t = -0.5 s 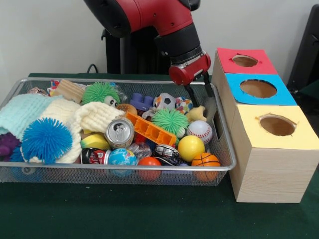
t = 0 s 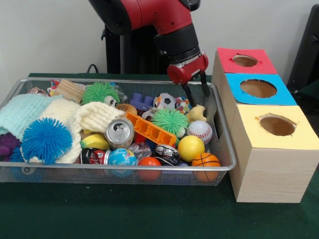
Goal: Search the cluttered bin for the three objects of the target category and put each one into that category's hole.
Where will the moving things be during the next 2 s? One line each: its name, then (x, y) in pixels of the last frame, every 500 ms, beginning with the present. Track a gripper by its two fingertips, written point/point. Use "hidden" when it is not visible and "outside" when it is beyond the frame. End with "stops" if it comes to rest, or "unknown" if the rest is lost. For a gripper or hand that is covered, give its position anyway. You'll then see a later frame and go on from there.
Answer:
gripper: (205, 97)/(196, 105) (201, 98)/(191, 105) (209, 99)/(199, 106) (207, 102)/(197, 109) (204, 106)/(194, 113)

